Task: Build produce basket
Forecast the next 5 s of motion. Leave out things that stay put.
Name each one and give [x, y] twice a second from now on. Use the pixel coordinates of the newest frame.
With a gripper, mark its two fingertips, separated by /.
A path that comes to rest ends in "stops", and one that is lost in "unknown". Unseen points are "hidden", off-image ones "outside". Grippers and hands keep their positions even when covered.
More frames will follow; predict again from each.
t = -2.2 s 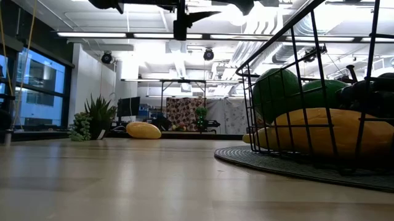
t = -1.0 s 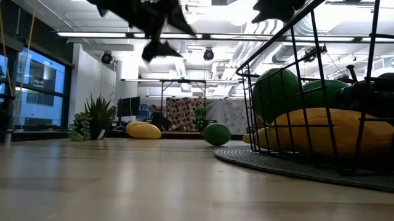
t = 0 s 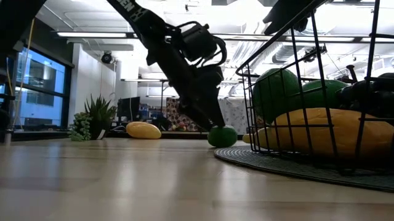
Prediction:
green avocado: [222, 136] [222, 136] [222, 136] [221, 131] [215, 104] [201, 39] [197, 15] [194, 3] hidden hidden hidden
robot's left gripper: [212, 127]/[223, 124] [219, 126]/[232, 125] [219, 141]/[233, 142] [222, 140]/[233, 143] [220, 125]/[226, 126] [209, 41]/[218, 30] [201, 17]/outside [202, 10]/outside [204, 0]/outside outside outside
robot's right gripper: [264, 22]/[266, 33] [263, 23]/[265, 33] [263, 22]/[265, 33] [263, 22]/[265, 33] [263, 22]/[264, 32] [237, 11]/[238, 20] outside/[230, 4] outside outside outside outside

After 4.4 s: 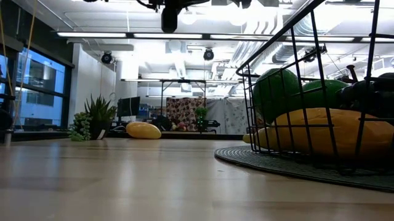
robot's left gripper: outside outside outside outside [210, 0]/outside outside [203, 2]/outside outside [148, 7]/outside outside [152, 1]/outside
robot's right gripper: outside outside outside outside outside outside outside [259, 2]/[259, 14] outside/[262, 9] outside/[261, 7] outside/[260, 6]

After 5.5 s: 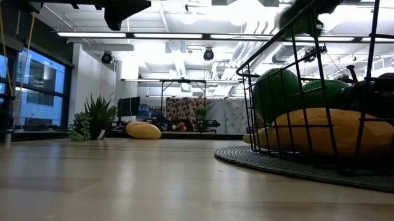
green avocado: [299, 20] [359, 52] [387, 79] hidden hidden hidden hidden hidden hidden hidden hidden
robot's left gripper: [152, 2]/outside [152, 3]/outside [152, 3]/outside [152, 3]/outside [151, 1]/outside outside outside outside outside outside outside
robot's right gripper: [280, 13]/[277, 33] outside/[389, 65] [363, 80]/[382, 94] [364, 90]/[384, 102] [364, 92]/[393, 104] [328, 35]/[351, 62] [298, 48]/[302, 61] [256, 21]/[257, 41] [254, 17]/[256, 37] [253, 25]/[259, 42] [261, 94]/[282, 95]

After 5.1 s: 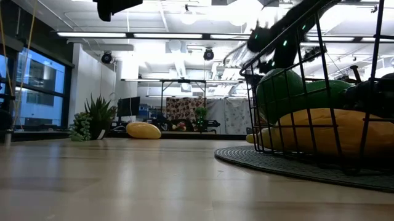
orange-red vegetable with green leaves: hidden hidden hidden hidden hidden hidden hidden [259, 41] [259, 5] [260, 4] [270, 4]
robot's left gripper: outside outside outside outside outside outside outside [146, 3]/outside outside stops
robot's right gripper: [257, 104]/[279, 105] [262, 134]/[285, 131] [262, 142]/[286, 141] [263, 145]/[287, 146] [264, 146]/[286, 146] [266, 143]/[284, 142] [263, 106]/[277, 113] [249, 21]/[249, 44] outside stops

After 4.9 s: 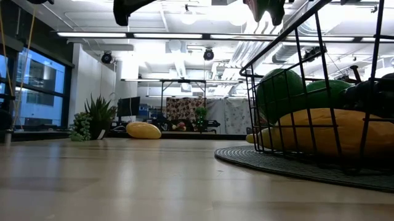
orange-red vegetable with green leaves: [260, 4] [311, 1] [343, 30] [375, 59] [384, 64] [386, 64] [391, 67] stops
robot's right gripper: outside outside/[291, 4] outside/[389, 24] outside outside outside outside outside/[343, 28] outside/[334, 33] outside/[278, 30] outside/[246, 28]

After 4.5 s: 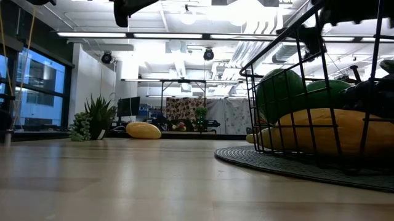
yellow potato: [143, 130] [143, 130] [143, 130] [143, 130] [143, 130] [143, 130] [141, 130] [138, 130] [135, 130] [138, 124] [152, 95]
robot's left gripper: outside outside outside outside [156, 3]/outside [158, 50]/[169, 45] [150, 100]/[158, 100] [145, 119]/[151, 121] [137, 130]/[141, 135] [135, 131]/[140, 135] [156, 104]/[163, 102]
robot's right gripper: outside/[278, 30] outside/[246, 28] outside/[244, 16] outside/[245, 19] outside/[245, 22] [249, 3]/[246, 31] [249, 4]/[247, 34] [247, 10]/[249, 39] [246, 12]/[249, 40] stops

